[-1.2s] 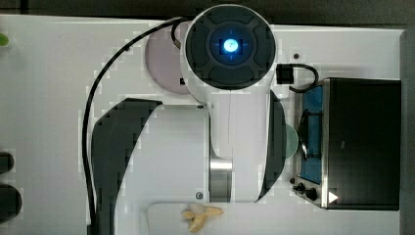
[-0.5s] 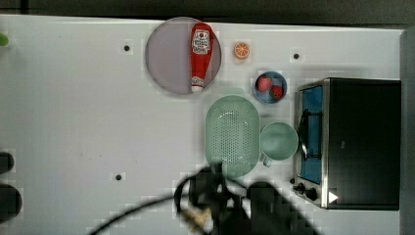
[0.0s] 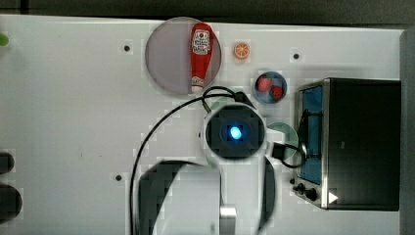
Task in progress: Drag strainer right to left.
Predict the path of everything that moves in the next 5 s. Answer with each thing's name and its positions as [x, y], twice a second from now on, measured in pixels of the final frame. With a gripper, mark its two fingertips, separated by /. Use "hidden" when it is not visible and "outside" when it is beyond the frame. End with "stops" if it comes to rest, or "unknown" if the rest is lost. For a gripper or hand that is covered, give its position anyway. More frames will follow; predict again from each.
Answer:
green oval strainer: [232, 136] [232, 136] [228, 138] [223, 141] [202, 140] [170, 143] [148, 137] [129, 142] [113, 142] [97, 141] [85, 141]
gripper: [236, 161]/[215, 130] [216, 163]/[207, 135] [212, 153]/[210, 126] [205, 161]/[203, 135] [185, 159]/[183, 133] [157, 163]/[155, 137] [130, 154]/[130, 128] [114, 162]/[113, 136] [92, 162]/[92, 136] [79, 158]/[80, 131] [71, 162]/[71, 136]

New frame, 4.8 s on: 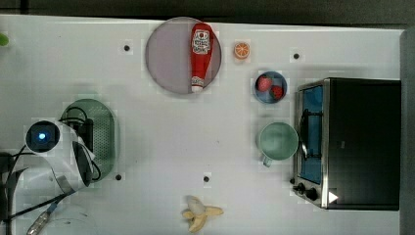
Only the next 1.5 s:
gripper: [77, 161]/[77, 135] [74, 167]/[73, 140] [95, 136]/[80, 107] [220, 109]/[189, 71]

